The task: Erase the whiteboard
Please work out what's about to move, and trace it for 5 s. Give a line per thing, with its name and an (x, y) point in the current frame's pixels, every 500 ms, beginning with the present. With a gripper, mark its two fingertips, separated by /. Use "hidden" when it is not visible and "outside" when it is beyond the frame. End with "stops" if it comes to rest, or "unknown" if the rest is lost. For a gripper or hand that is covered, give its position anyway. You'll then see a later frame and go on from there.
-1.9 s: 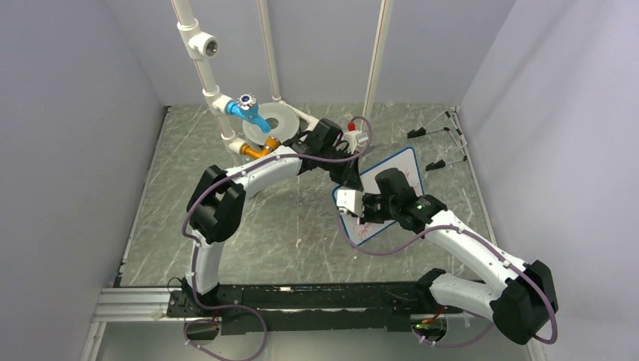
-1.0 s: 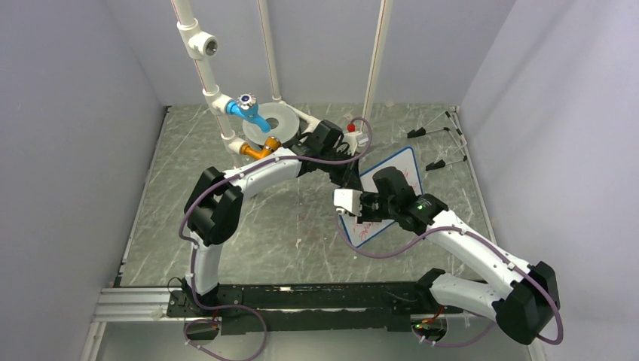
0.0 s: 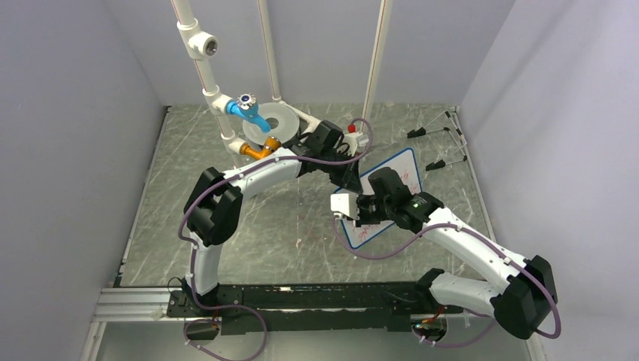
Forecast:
small black eraser: (358, 219) (357, 226) (356, 223) (354, 219) (361, 212) (359, 212) (364, 209) (368, 205) (364, 212) (363, 216) (369, 212)
robot's right gripper: (353, 213)/(353, 212) (358, 225)/(358, 224) (357, 219)/(357, 218) (355, 220)/(355, 219) (371, 202)/(371, 202) (362, 213)/(362, 213) (363, 211)/(363, 211) (371, 204)/(371, 203) (365, 219)/(365, 219) (364, 222)/(364, 221) (372, 214)/(372, 213)

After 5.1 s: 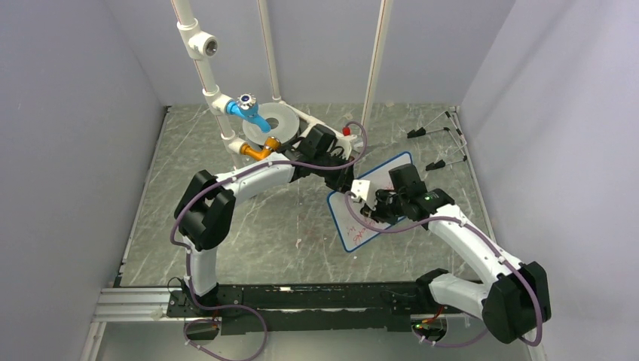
small black eraser: (369, 211) (367, 212) (362, 219) (373, 201) (369, 203) (372, 201) (371, 201) (368, 204) (376, 196) (376, 196) (373, 201)
robot's right gripper: (371, 215)/(371, 214) (370, 217)/(370, 216) (364, 222)/(364, 221) (377, 203)/(377, 203) (375, 201)/(376, 201) (369, 207)/(369, 206) (371, 205)/(371, 204) (377, 200)/(377, 199) (375, 200)/(376, 200) (369, 207)/(369, 207) (388, 190)/(389, 189)

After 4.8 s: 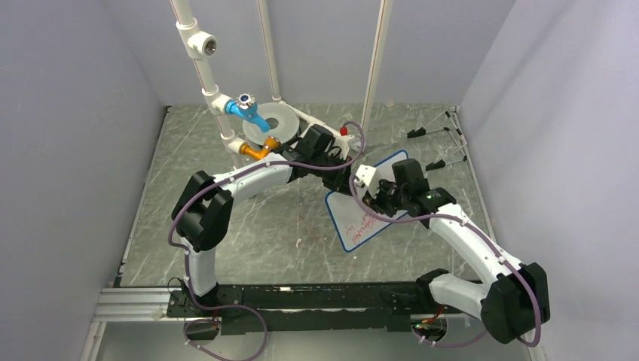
small black eraser: (371, 200) (375, 201) (386, 194) (377, 203) (386, 196) (390, 188) (391, 188) (384, 194) (380, 198) (394, 186) (387, 192)
robot's right gripper: (373, 203)/(373, 203) (378, 203)/(378, 202) (388, 198)/(388, 198) (381, 206)/(381, 206) (379, 205)/(379, 204) (389, 193)/(390, 193) (388, 193)/(389, 193) (379, 201)/(380, 201) (389, 194)/(389, 193) (393, 189)/(393, 189) (383, 196)/(383, 196)

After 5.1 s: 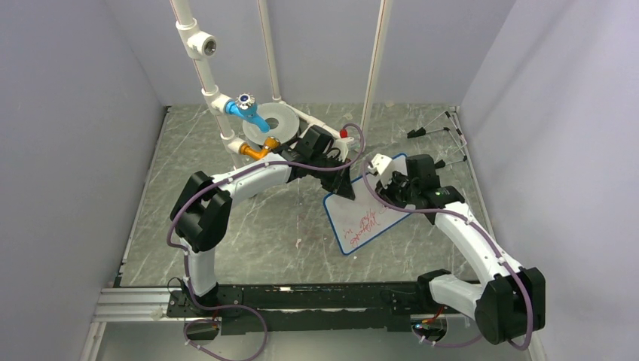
small black eraser: (385, 192) (389, 200) (397, 196) (394, 197) (394, 202) (404, 193) (401, 196) (402, 197) (402, 199) (401, 200) (396, 201)
robot's right gripper: (384, 196)/(385, 195) (385, 202)/(385, 202) (398, 193)/(399, 193) (395, 195)/(395, 195) (388, 208)/(388, 208) (400, 197)/(400, 197) (400, 199)/(400, 199) (393, 208)/(393, 208) (399, 204)/(399, 204) (411, 194)/(411, 193) (395, 204)/(395, 204)

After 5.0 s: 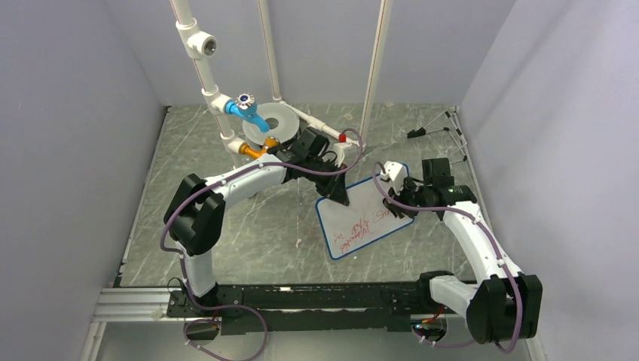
small black eraser: (394, 202) (409, 187) (417, 182) (395, 204) (407, 192) (401, 199) (395, 204) (390, 204) (401, 195) (378, 210) (373, 223)
robot's right gripper: (393, 206)/(393, 206) (406, 189)/(406, 189) (414, 185)/(415, 185) (394, 209)/(394, 209) (406, 195)/(407, 195) (408, 193)/(408, 192) (395, 209)/(395, 209) (399, 200)/(399, 200) (400, 197)/(400, 196) (371, 215)/(371, 215) (368, 220)/(368, 219)

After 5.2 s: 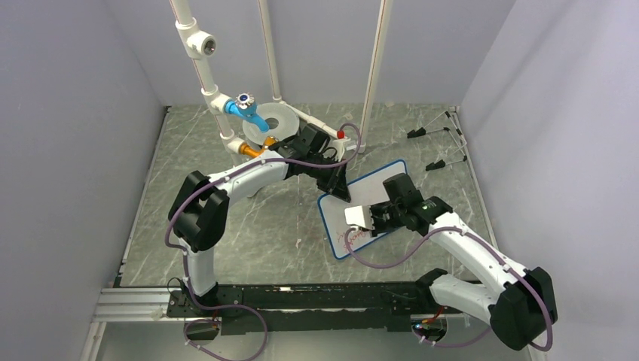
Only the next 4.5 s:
small black eraser: (371, 228) (359, 239) (349, 248) (349, 258) (343, 245) (343, 243) (344, 247) (343, 249) (345, 247) (349, 253)
robot's right gripper: (365, 223)/(365, 222) (348, 239)/(348, 238) (345, 229)/(345, 228) (351, 251)/(350, 250) (348, 229)/(347, 229) (353, 241)/(352, 241) (347, 233)/(346, 232) (347, 235)/(347, 235) (352, 238)/(352, 237) (346, 229)/(346, 228)

